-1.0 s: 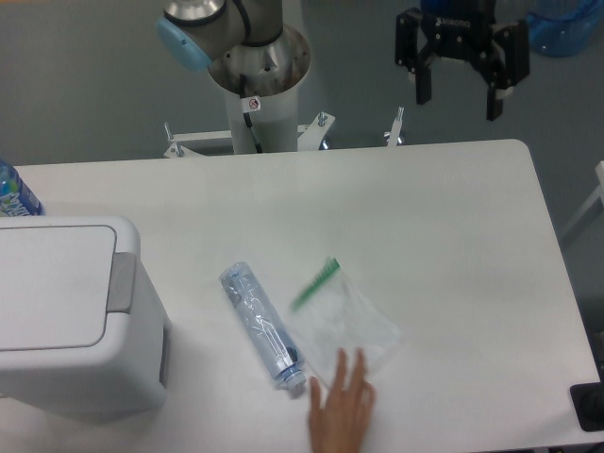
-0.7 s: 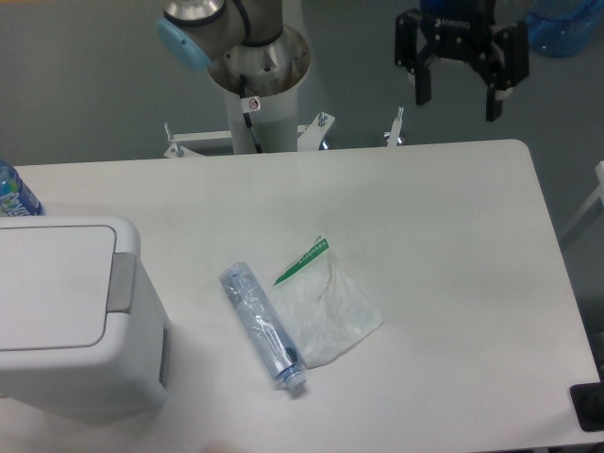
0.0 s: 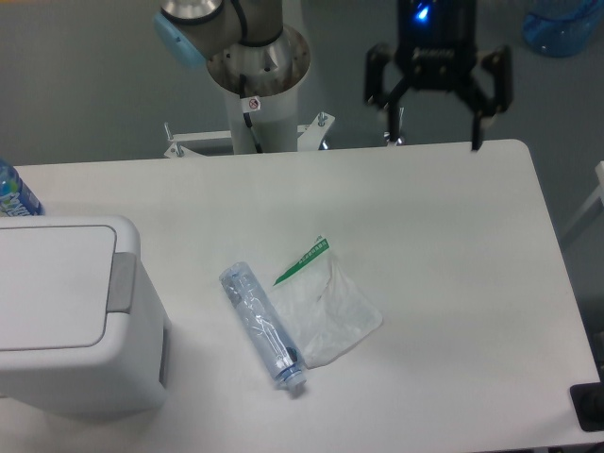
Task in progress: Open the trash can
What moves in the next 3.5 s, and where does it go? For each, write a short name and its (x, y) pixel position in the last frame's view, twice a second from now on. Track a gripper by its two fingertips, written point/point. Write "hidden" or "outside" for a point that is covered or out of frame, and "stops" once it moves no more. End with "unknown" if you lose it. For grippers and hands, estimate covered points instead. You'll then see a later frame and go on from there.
gripper: (466, 179)/(390, 167) (359, 258)/(280, 251) (252, 295)/(175, 287) (197, 314)/(122, 307) (193, 317)/(119, 310) (190, 319)/(116, 312) (190, 320)/(116, 313) (195, 318)/(116, 310)

